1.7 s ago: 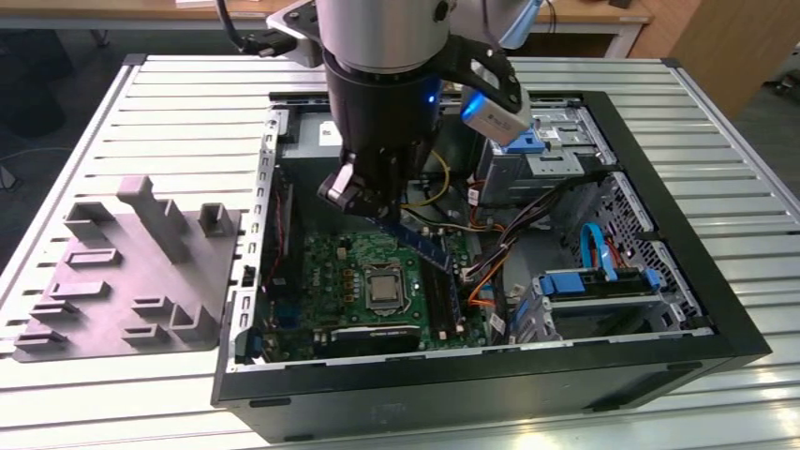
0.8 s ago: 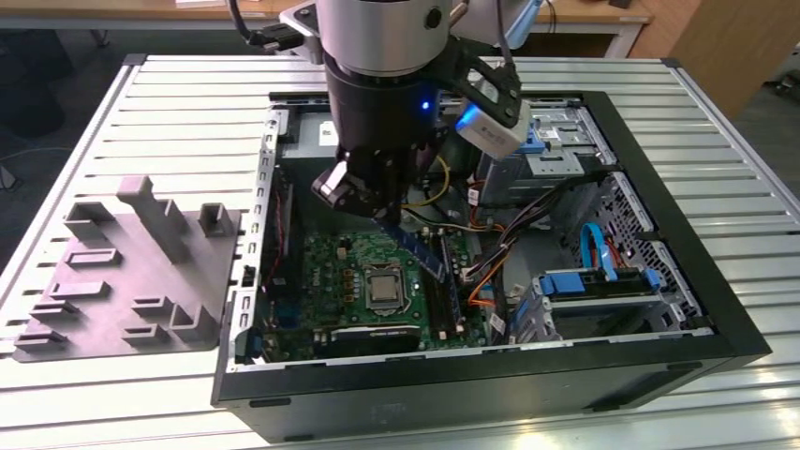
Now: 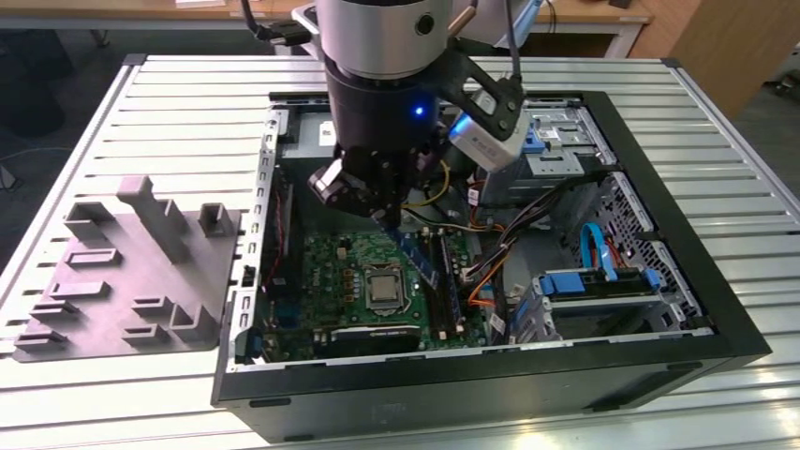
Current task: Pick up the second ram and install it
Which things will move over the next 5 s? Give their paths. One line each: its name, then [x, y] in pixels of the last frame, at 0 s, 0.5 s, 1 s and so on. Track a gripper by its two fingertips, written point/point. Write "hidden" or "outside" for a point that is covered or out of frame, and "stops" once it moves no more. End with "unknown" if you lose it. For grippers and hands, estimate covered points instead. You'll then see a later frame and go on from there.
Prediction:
blue RAM stick: [391, 229] [391, 229] [391, 230] [391, 231] [391, 231] [390, 232] [393, 233] [398, 234] [403, 235] [408, 236] [425, 241]
gripper: [391, 232]/[390, 232] [391, 232]/[390, 233] [392, 233]/[390, 234] [392, 234]/[391, 235] [392, 235]/[391, 235] [392, 236]/[391, 236] [392, 237]/[391, 237] [393, 237]/[391, 237] [397, 237]/[395, 237] [409, 239]/[407, 239] [422, 240]/[421, 240]

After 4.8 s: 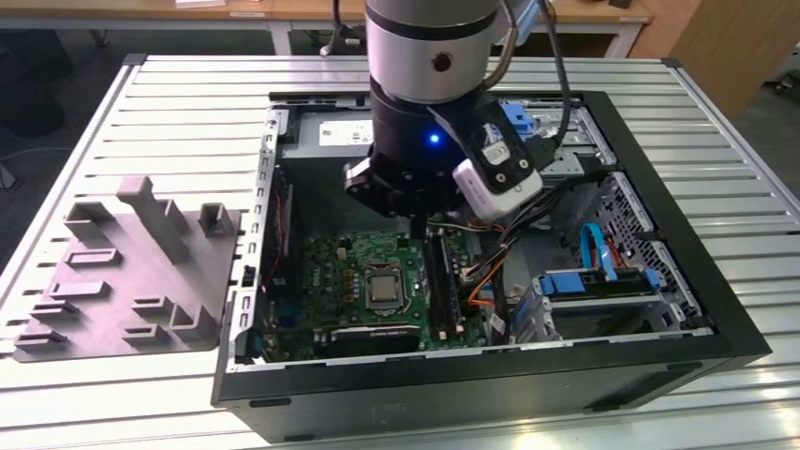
blue RAM stick: [420, 240] [432, 243] [440, 246] [445, 249] [445, 252] [446, 255] [446, 258] [446, 261] [446, 265] stops
gripper: [416, 240]/[415, 240] [429, 241]/[428, 242] [440, 243]/[439, 244] [444, 246]/[442, 246] [444, 249]/[442, 249] [444, 252]/[443, 252] [444, 255]/[443, 255] [446, 257]/[445, 257] [446, 260]/[445, 260] stops

